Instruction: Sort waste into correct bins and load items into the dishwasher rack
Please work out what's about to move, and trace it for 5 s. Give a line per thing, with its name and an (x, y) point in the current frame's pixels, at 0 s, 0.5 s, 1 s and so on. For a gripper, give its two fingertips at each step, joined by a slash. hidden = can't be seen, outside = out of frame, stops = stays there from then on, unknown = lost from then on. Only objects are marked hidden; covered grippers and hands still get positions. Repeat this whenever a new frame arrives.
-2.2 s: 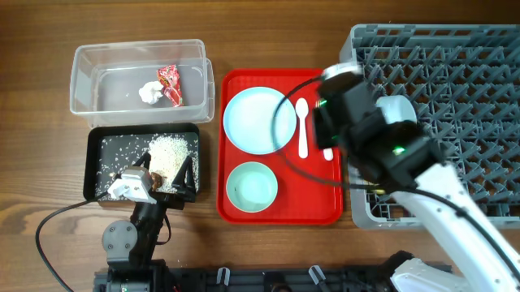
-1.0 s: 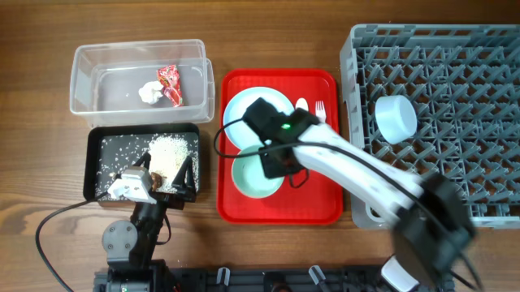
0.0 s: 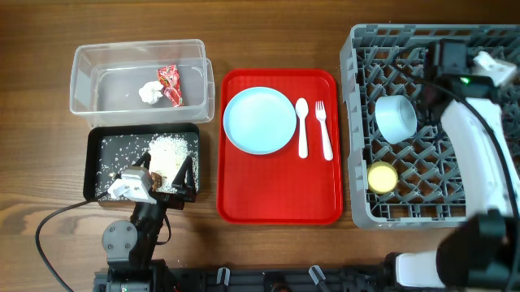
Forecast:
pale green bowl: hidden hidden (463, 97) (449, 98) (451, 100) (467, 101) (460, 101) (460, 99) (461, 98) (450, 106) (436, 113)
robot's right gripper: (495, 117)/(495, 117) (492, 108)/(492, 108) (477, 104)/(477, 104) (460, 105)/(465, 105) (469, 108)/(470, 108) (487, 109)/(488, 109) (468, 104)/(468, 104) (481, 99)/(482, 99) (483, 96)/(483, 96) (466, 98)/(466, 97) (436, 101)/(459, 93)

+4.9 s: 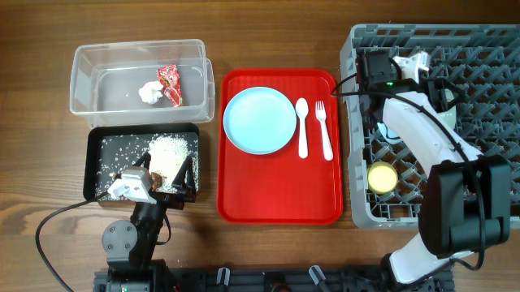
pale green bowl: (437, 113) (432, 114) (426, 116) (421, 118) stops
light blue plate: (259, 120) (259, 120) (259, 120) (259, 120) (259, 120) (261, 122) (262, 131) hidden hidden hidden (492, 73)
robot's right gripper: (442, 102)/(463, 94) (431, 83)/(466, 81) (296, 111)/(335, 88) (260, 124)/(291, 126) (262, 143)/(281, 155) (277, 151)/(283, 155) (294, 143)/(295, 144) (389, 96)/(390, 96) outside outside (518, 66)/(518, 66)

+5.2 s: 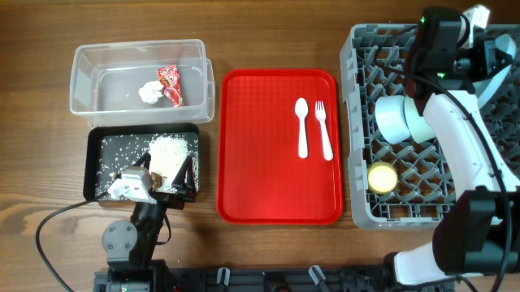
light blue plate: (492, 73) (479, 77) (474, 77) (470, 79) stops
white plastic spoon: (302, 127) (302, 127) (302, 127) (302, 127) (302, 127) (302, 127) (302, 128) (303, 124) (335, 104) (370, 99) (370, 108)
robot's right gripper: (512, 58)/(512, 58) (491, 59)/(492, 58) (458, 49)/(498, 30) (377, 44)/(424, 26) (283, 118)/(325, 110) (286, 118)/(313, 120) (295, 127)/(311, 128) (301, 128)/(303, 128) (328, 100)/(330, 100) (381, 87)/(383, 87) (355, 87)/(379, 85)

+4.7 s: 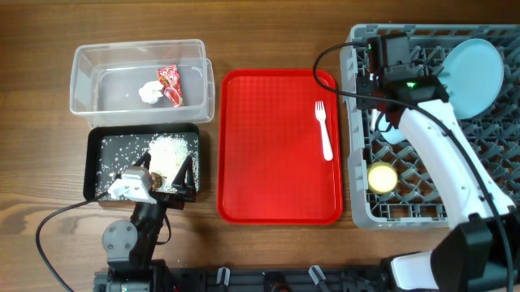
white plastic spoon: (376, 101) (366, 114) stops
white plastic fork: (323, 131) (323, 131) (323, 131) (322, 131) (325, 123) (339, 102) (351, 99) (363, 102) stops
robot's right gripper: (369, 89)/(387, 88) (333, 91)/(356, 88) (307, 118)/(330, 116) (316, 131)/(329, 128) (315, 130)/(317, 130) (331, 93)/(333, 93) (371, 91)/(374, 91) (360, 90)/(377, 90) (366, 142)/(417, 126) (376, 183)/(425, 175) (398, 167)/(458, 155)

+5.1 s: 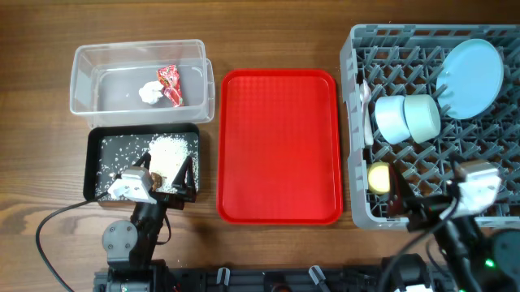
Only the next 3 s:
robot's right gripper: (388, 162)/(445, 151) (357, 160)/(401, 149) (352, 155)/(394, 145) stops

